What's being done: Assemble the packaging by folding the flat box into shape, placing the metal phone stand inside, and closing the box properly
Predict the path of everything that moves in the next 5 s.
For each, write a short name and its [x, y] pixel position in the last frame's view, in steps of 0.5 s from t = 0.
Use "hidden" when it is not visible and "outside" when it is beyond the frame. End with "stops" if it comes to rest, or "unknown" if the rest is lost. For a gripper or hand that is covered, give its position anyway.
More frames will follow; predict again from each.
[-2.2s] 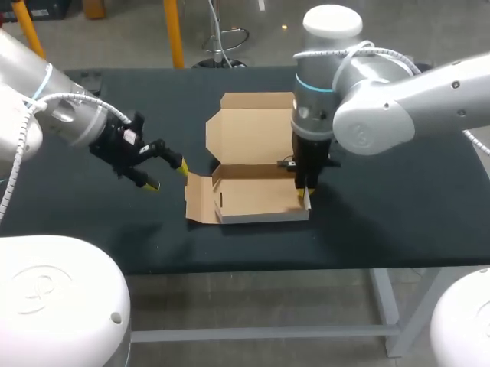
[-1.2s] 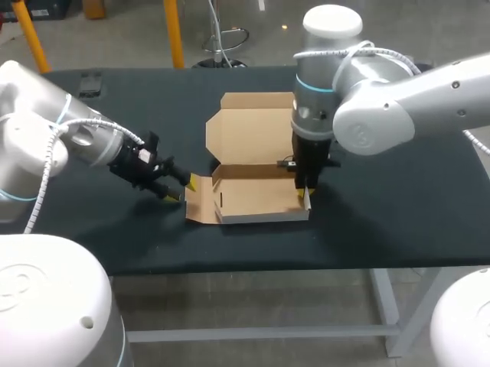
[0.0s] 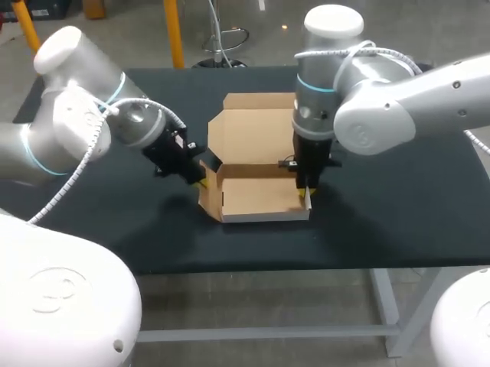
robot's left gripper: [202, 182] [213, 180] [206, 177] [193, 176] [171, 184] [165, 196] [174, 201] [188, 201] [194, 194] [202, 189] [206, 187]

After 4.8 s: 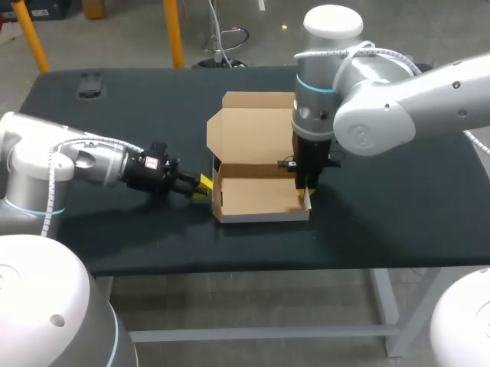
robot's left gripper: [204, 188] [211, 188] [216, 186] [219, 185] [222, 186] [224, 186] [226, 186] [222, 187] [221, 188] [222, 192] [221, 193]

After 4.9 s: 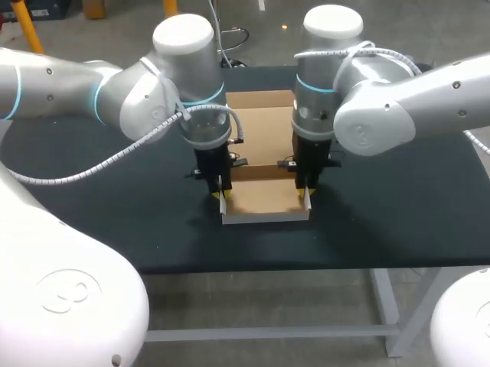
robot's left gripper: [221, 193] [221, 193] [224, 194] [222, 194] [219, 195] [216, 195] [214, 197] stops
robot's right gripper: [307, 192] [307, 190] [306, 187] [314, 184] [324, 186] [334, 186] [355, 192] [362, 196] stops

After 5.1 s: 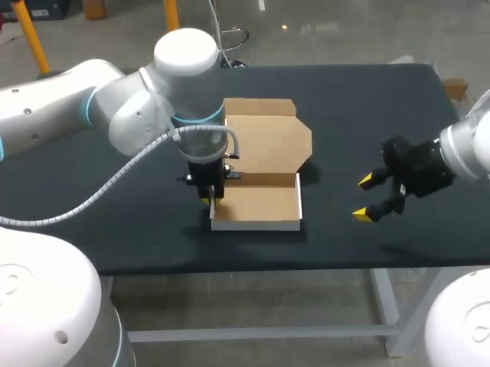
robot's left gripper: [212, 198] [214, 197] [213, 191] [201, 191] [177, 191] [158, 190] [149, 189] [146, 185] [141, 188] [138, 191] [136, 191]
robot's right gripper: [364, 198] [362, 197] [361, 196] [365, 192] [384, 189] [408, 189] [423, 189] [431, 187] [434, 177] stops

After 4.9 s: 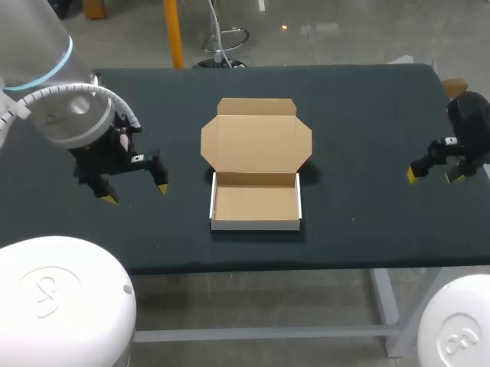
robot's left gripper: [137, 190] [128, 188] [124, 182] [125, 181] [118, 179] [111, 171] [111, 160] [114, 156] [114, 156] [109, 148] [100, 142]

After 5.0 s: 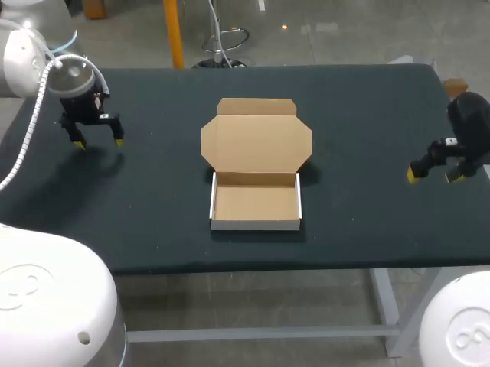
robot's left gripper: [100, 142] [91, 130] [90, 123] [89, 114] [90, 110] [88, 106] [88, 103] [88, 100] [89, 98] [89, 95] [89, 92]

